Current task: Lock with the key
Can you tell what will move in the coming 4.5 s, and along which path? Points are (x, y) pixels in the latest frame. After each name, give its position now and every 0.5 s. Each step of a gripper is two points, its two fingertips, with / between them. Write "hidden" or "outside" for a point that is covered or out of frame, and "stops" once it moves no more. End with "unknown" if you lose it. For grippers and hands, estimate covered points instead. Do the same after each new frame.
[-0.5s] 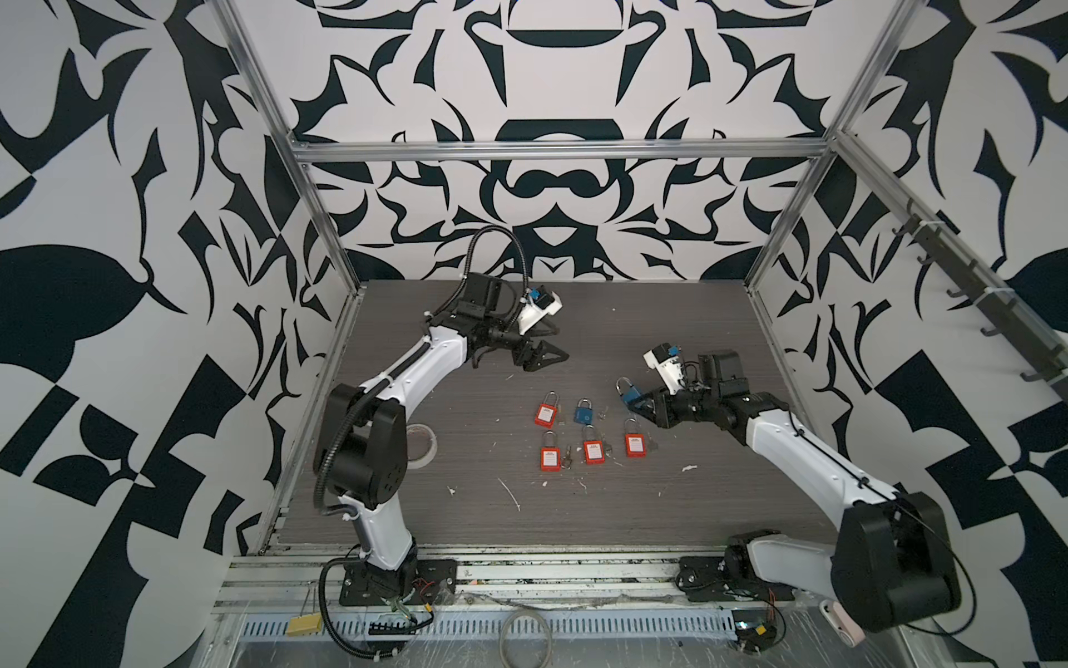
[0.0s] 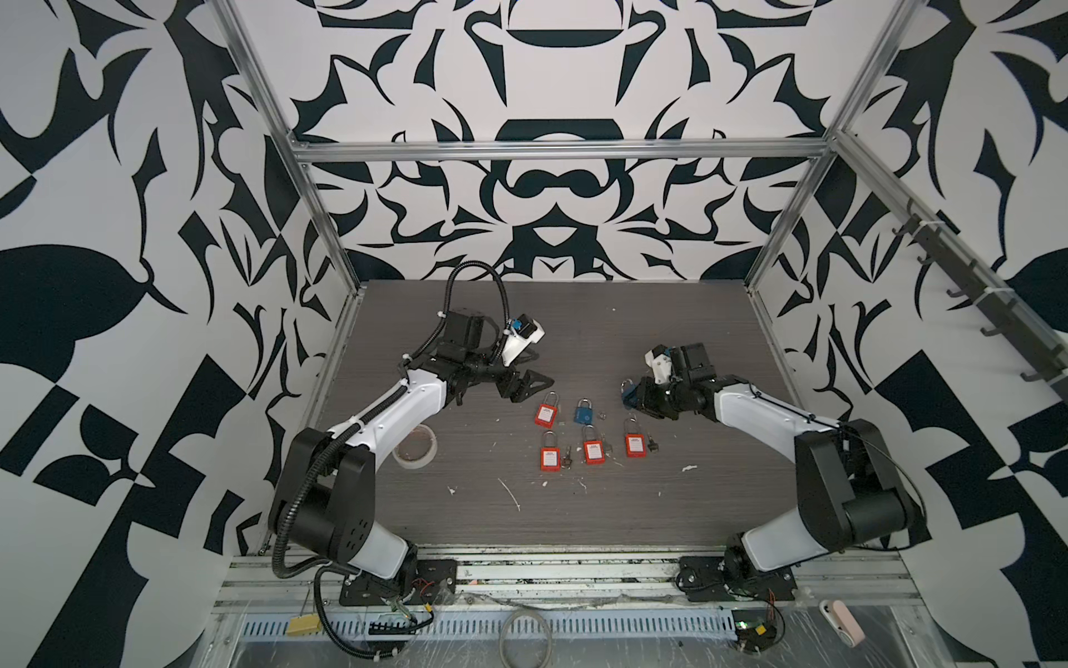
robot's left gripper: (538, 357)/(552, 382) (530, 360)/(547, 384) (525, 361)/(543, 385) (511, 363)/(533, 384) (504, 370)/(527, 390) (501, 368)/(524, 387) (499, 368)/(523, 387) (493, 375)/(518, 395) (481, 381)/(509, 400) (414, 386)/(454, 387)
robot's right gripper: (626, 401)/(631, 403) (621, 402)/(626, 404) (623, 388)/(637, 394) (614, 368)/(632, 373) (610, 386)/(630, 394) (606, 392)/(626, 403) (609, 396)/(627, 407) (614, 404)/(631, 409) (614, 409)/(639, 409) (669, 367)/(712, 368)

